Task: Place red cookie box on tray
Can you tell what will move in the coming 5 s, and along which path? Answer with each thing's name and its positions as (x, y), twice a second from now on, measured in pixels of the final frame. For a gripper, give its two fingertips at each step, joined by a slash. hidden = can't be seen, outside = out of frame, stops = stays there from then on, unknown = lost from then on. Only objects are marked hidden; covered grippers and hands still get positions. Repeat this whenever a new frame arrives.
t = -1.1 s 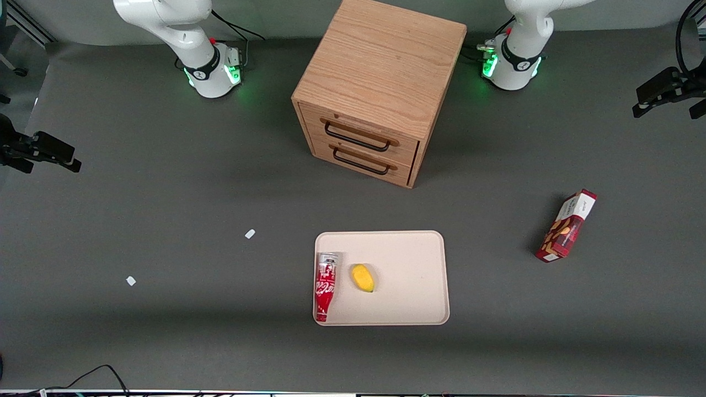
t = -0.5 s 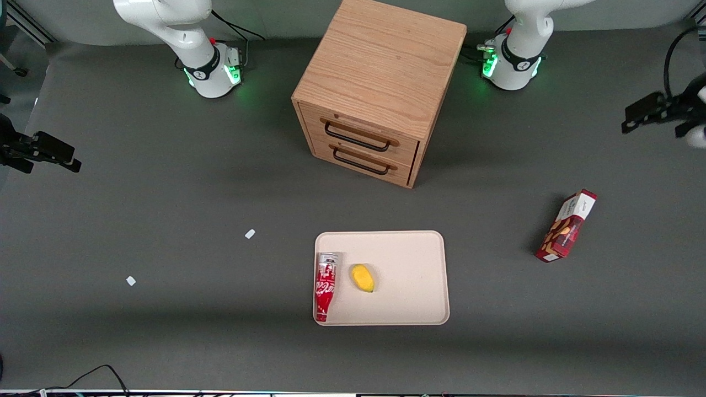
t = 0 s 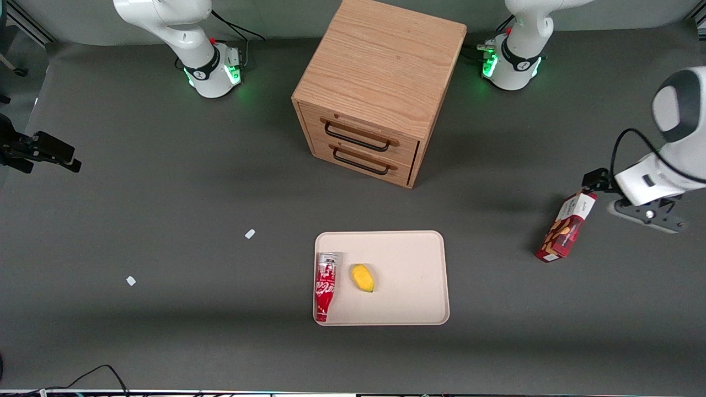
red cookie box: (567, 225) (567, 225) (567, 225) (568, 226) (578, 226) (590, 220) (575, 223) (512, 249) (463, 270) (455, 271) (446, 272)
gripper: (586, 191)/(625, 204) (561, 213)/(593, 228) (554, 223)/(582, 236) (562, 229)/(569, 232) (569, 227)/(574, 230) (594, 228)/(600, 230) (578, 220)/(584, 221) (510, 255)/(516, 255) (462, 275)/(467, 275) (440, 275)/(444, 275) (436, 278)/(441, 278)

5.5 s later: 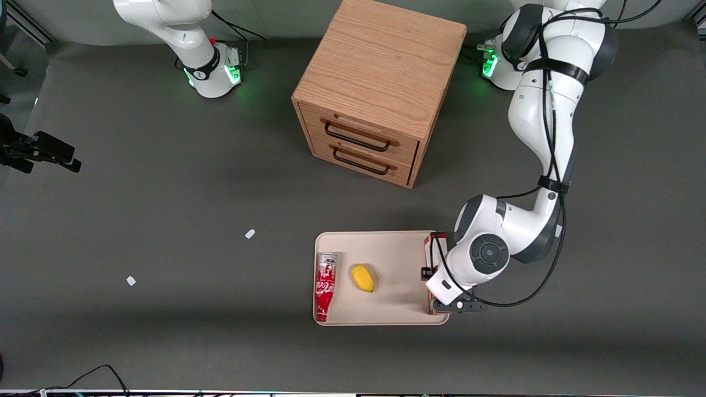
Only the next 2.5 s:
gripper: (429, 278)/(452, 279) (425, 279)/(456, 280) (443, 282)/(478, 281) (517, 248)/(556, 244) (600, 188)/(645, 183) (613, 153)/(660, 149)

